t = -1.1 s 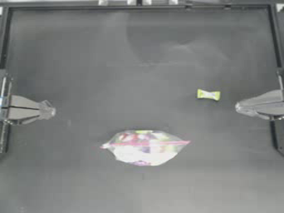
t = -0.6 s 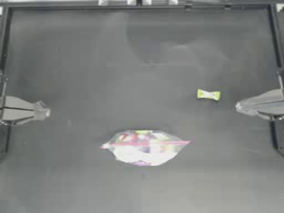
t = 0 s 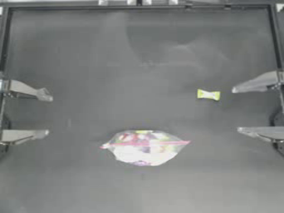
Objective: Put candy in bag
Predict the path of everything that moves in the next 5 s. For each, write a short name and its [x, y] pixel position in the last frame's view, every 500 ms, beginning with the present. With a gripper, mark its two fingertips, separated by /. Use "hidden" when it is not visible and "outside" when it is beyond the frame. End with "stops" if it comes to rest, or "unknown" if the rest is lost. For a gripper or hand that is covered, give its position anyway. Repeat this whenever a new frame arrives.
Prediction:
left gripper: [52, 99]/[48, 132] [54, 100]/[50, 135] [55, 102]/[51, 136] [55, 104]/[51, 136] [54, 105]/[50, 137] [54, 106]/[50, 138] [55, 107]/[51, 139] stops
right gripper: [233, 91]/[238, 130] [217, 89]/[222, 127] [189, 94]/[193, 132] [161, 102]/[165, 139] [138, 108]/[141, 144] [116, 117]/[118, 152] [105, 123]/[109, 154] [102, 127]/[106, 155] [102, 131]/[106, 155] [103, 133]/[106, 154] [104, 137]/[106, 151]

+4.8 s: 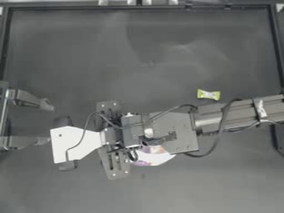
left gripper: [54, 109]/[51, 140] [54, 109]/[51, 140] [54, 109]/[51, 140] [54, 110]/[51, 140] [54, 110]/[51, 140] [56, 111]/[53, 141] [61, 114]/[58, 143] [74, 117]/[72, 146] [93, 121]/[92, 149] [102, 123]/[101, 151] [108, 125]/[106, 151]
right gripper: [103, 135]/[106, 153] [105, 140]/[107, 149] [107, 144]/[107, 147] [108, 144]/[109, 147] [109, 144]/[110, 146] [112, 143]/[113, 146] [117, 143]/[118, 145] [122, 142]/[123, 144] [126, 139]/[126, 141] [127, 137]/[128, 139] [128, 137]/[128, 139]

